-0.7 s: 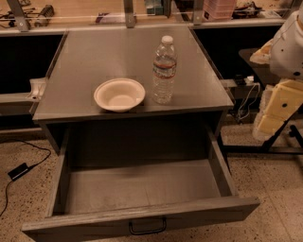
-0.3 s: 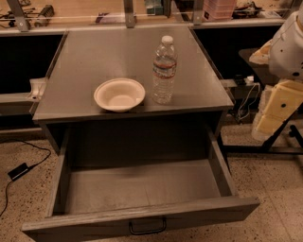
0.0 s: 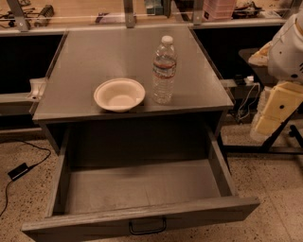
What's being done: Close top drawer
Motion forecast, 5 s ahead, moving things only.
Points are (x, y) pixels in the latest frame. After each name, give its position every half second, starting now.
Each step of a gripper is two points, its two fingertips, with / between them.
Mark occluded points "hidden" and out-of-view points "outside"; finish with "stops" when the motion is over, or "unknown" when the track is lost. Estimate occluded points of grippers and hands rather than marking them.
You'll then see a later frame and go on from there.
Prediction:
grey top drawer with black handle: (140, 176) (140, 176) (140, 176) (140, 176) (140, 176) (140, 176) (140, 176) (140, 176) (139, 174) (139, 171) (138, 164)
robot gripper with yellow fingers: (249, 61)/(256, 138) (217, 102)/(228, 171) (199, 134)/(212, 191) (193, 161)/(201, 197) (200, 184)/(203, 200) (205, 199)/(207, 205) (203, 204)/(205, 212) (201, 212)/(202, 220) (200, 215)/(201, 223) (197, 214)/(200, 222) (193, 212)/(196, 221)

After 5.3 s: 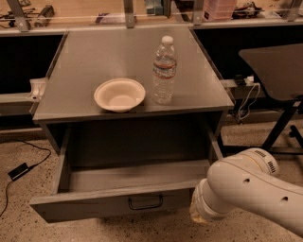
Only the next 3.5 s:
grey top drawer with black handle: (138, 160) (137, 151) (136, 143) (135, 139) (135, 135) (134, 131) (134, 127) (134, 124)
robot gripper with yellow fingers: (191, 211)/(194, 220) (187, 193)/(197, 230) (184, 174)/(200, 240) (180, 170)/(190, 213) (176, 166)/(181, 186) (174, 162)/(175, 167) (174, 159)/(175, 164) (173, 150)/(180, 180)

